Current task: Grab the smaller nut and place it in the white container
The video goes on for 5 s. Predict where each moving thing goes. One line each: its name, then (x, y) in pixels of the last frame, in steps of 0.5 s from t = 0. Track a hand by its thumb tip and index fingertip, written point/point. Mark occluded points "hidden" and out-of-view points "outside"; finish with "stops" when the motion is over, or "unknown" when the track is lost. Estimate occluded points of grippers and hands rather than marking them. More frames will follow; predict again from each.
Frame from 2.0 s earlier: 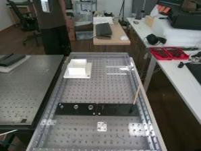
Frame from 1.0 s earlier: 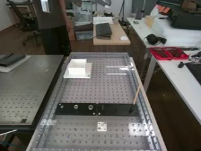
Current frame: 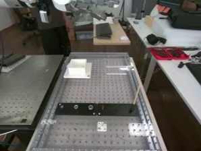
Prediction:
five-fingered robot hand: (86, 13)/(108, 0) (89, 24)/(102, 13) (83, 42)/(94, 34) (75, 61)/(86, 58) (68, 79)/(78, 79) (64, 90)/(70, 91) (62, 97)/(66, 98) (62, 100)/(66, 100) (62, 102)/(66, 102) (61, 104)/(65, 104) (60, 105)/(65, 105)
human hand, black glove on the left: outside outside outside outside (47, 14)/(50, 13) (46, 20)/(49, 19) (46, 23)/(49, 23) (46, 25)/(49, 24) (46, 26)/(49, 26) (46, 28)/(50, 27) (46, 29)/(49, 28)
human hand, bare on the right: (67, 29)/(68, 32) outside outside outside (55, 33)/(58, 34) (52, 34)/(55, 35) (50, 34)/(53, 35) stops

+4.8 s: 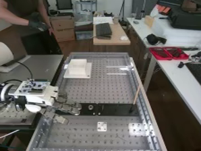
five-fingered robot hand: (61, 105)/(65, 105) (60, 105)/(64, 105) (60, 106)/(64, 106) (60, 107)/(64, 106) (60, 107)/(64, 106) (60, 107)/(64, 107) (60, 107)/(64, 107) (60, 107)/(64, 106) (61, 103)/(65, 103) (63, 91)/(67, 90) (69, 75)/(73, 75)
human hand, black glove on the left: (46, 28)/(50, 28) (46, 29)/(49, 28) (46, 29)/(50, 29) (46, 29)/(50, 29) (47, 30)/(50, 29) (47, 30)/(50, 30) (47, 30)/(50, 30) (47, 29)/(50, 29) (48, 26)/(51, 26) (49, 19)/(53, 18) (52, 17)/(56, 16)

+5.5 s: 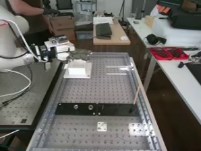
five-fingered robot hand: (75, 60)/(78, 60) (77, 59)/(81, 59) (80, 58)/(84, 58) (80, 61)/(88, 59) (84, 52)/(95, 47) (90, 35)/(102, 28) (91, 29)/(103, 18) (91, 28)/(103, 16) (89, 27)/(104, 16) stops
human hand, black glove on the left: (55, 15)/(59, 13) (59, 15)/(63, 14) (63, 15)/(68, 14) (61, 12)/(67, 10) (60, 6)/(66, 4) outside outside outside outside outside outside
human hand, bare on the right: (51, 33)/(54, 35) (52, 33)/(55, 36) (52, 34)/(56, 37) outside (85, 29)/(90, 29) (97, 29)/(103, 29) outside outside outside outside outside

